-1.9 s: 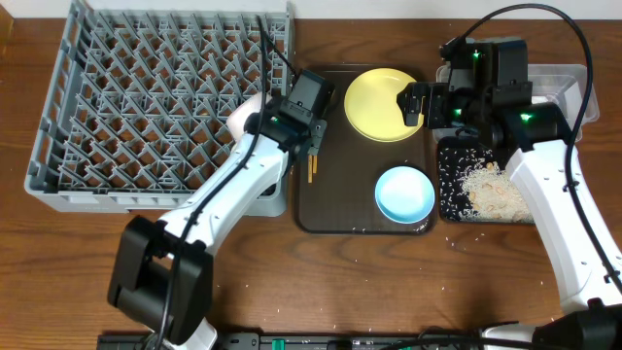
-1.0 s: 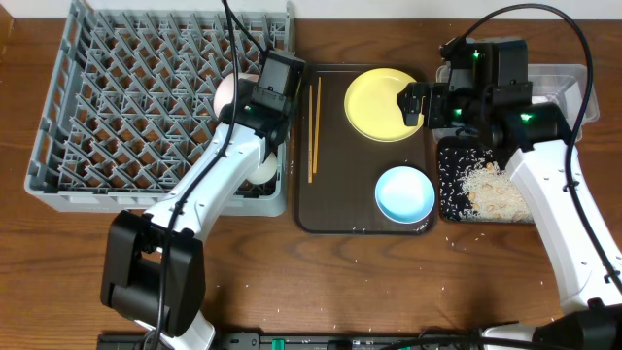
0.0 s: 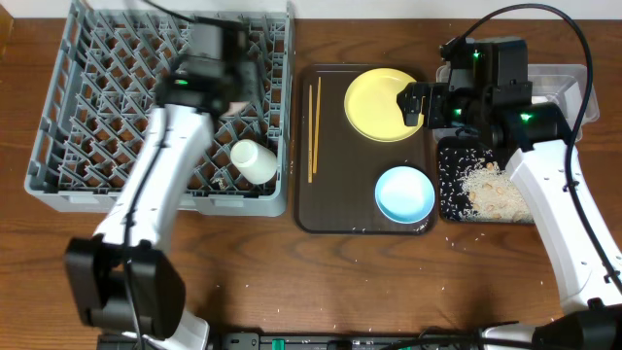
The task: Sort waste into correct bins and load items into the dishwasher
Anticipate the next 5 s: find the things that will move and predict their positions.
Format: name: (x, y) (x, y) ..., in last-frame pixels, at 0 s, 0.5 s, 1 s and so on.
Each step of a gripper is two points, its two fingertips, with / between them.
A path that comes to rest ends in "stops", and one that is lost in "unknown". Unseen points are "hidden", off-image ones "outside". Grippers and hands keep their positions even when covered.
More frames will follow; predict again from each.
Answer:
pale pink bowl: (229, 89) (229, 89) (229, 89) (229, 89) (230, 88) (234, 85) (228, 73) (222, 62) (224, 70) (226, 78) (230, 79)
robot's left gripper: (221, 79)/(251, 76) (199, 88)/(225, 77) (192, 102)/(214, 87) (196, 113)/(218, 93) (215, 117)/(230, 102) (220, 106)/(224, 102) (204, 91)/(205, 90) (195, 79)/(197, 79) (201, 76)/(202, 75) (206, 78)/(207, 78) (210, 81)/(211, 81)

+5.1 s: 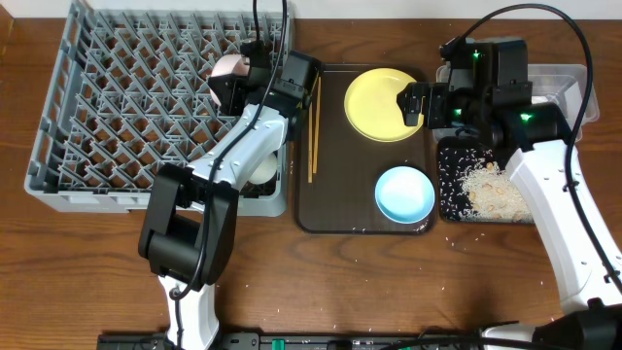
pale pink bowl: (230, 80) (239, 82) (255, 88) hidden (260, 107) stops
light blue bowl: (404, 194) (404, 194) (404, 194) (404, 194) (404, 194) (404, 194) (404, 194) (404, 194) (404, 194) (405, 190) (368, 127)
robot's left gripper: (210, 82)/(211, 82) (219, 85)/(220, 85) (227, 87)/(241, 90) (257, 97)/(280, 102) (300, 123)/(326, 123) (345, 167)/(368, 164) (354, 177)/(378, 176) (366, 182)/(393, 182) (373, 184)/(394, 185) (380, 188)/(382, 188) (346, 128)/(347, 128)
robot's right gripper: (400, 98)/(447, 97) (400, 98)/(447, 97) (400, 98)/(447, 97) (400, 98)/(447, 97) (400, 98)/(447, 97) (400, 98)/(446, 97) (392, 97)/(434, 97) (535, 71)/(586, 88) (530, 96)/(578, 118) (526, 104)/(573, 128) (527, 104)/(574, 128)

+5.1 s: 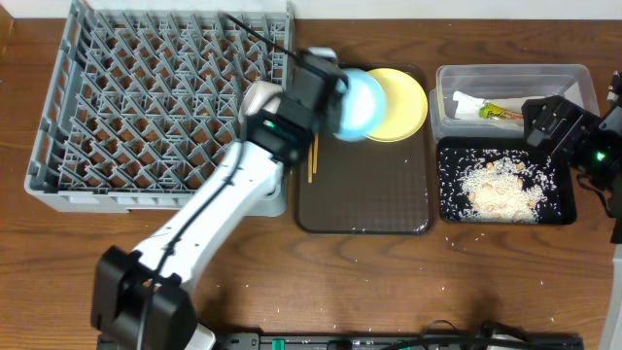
light blue bowl: (355, 104) (296, 71) (238, 38) (245, 45) (251, 53) (258, 60) (262, 65) stops
robot's left gripper: (313, 94)/(315, 94) outside (220, 22)/(221, 23) (224, 32)/(225, 32) (239, 29)/(250, 41) (249, 28)/(269, 45) (252, 19)/(276, 35) (272, 44)/(305, 64) (316, 88)/(355, 84) (332, 111)/(366, 104) (329, 109)/(361, 106)

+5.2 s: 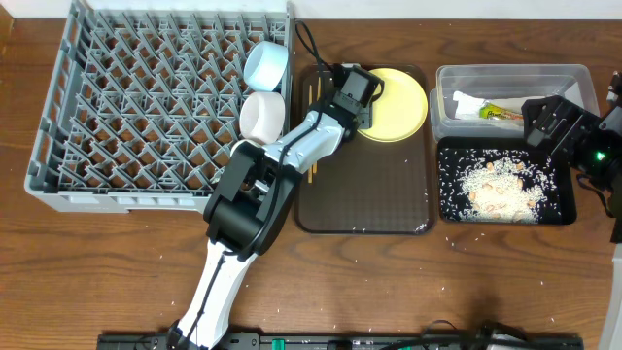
yellow plate: (385, 104) (387, 105) (379, 121) (379, 121) (379, 120) (381, 120) (382, 119) (381, 108) (369, 79) (290, 35) (220, 37)
robot's left gripper: (332, 107)/(361, 106) (346, 106)/(347, 106) (337, 97)/(338, 97) (324, 116)/(342, 112) (339, 145)/(359, 137) (342, 146)/(358, 138) (348, 141)/(360, 135) (350, 136)/(351, 136) (345, 91)/(346, 90) (234, 58)/(235, 57) (158, 62)/(160, 61)

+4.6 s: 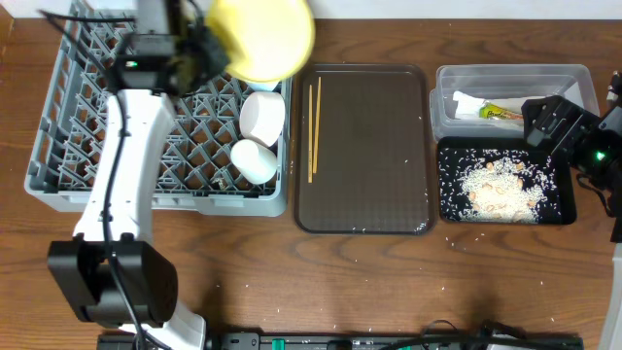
yellow plate: (259, 31) (210, 38) (189, 60) (197, 68) (207, 79) stops
robot's left gripper: (211, 58)/(212, 57) (149, 61)/(151, 60) (143, 83)/(144, 83) (155, 81)/(157, 80) (165, 79)/(197, 72) (178, 55)/(221, 47) (277, 76)/(317, 81) (313, 104)/(346, 109) (315, 124)/(346, 127) (311, 129)/(342, 132) (314, 131)/(344, 134)

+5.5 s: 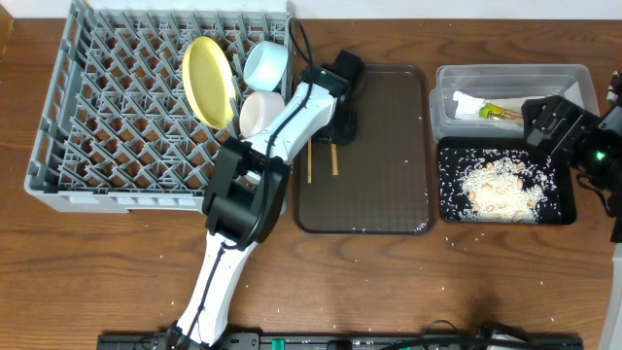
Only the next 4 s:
wooden chopstick: (331, 126) (289, 116) (247, 105) (221, 132) (224, 143) (228, 146) stops
robot's left gripper: (328, 139)/(339, 140) (342, 146)/(344, 146) (235, 118)/(237, 118) (199, 138)/(203, 138) (201, 135)/(227, 136) (300, 109)/(324, 111) (307, 130)/(330, 131) (303, 131)/(324, 131) (311, 137)/(320, 137)

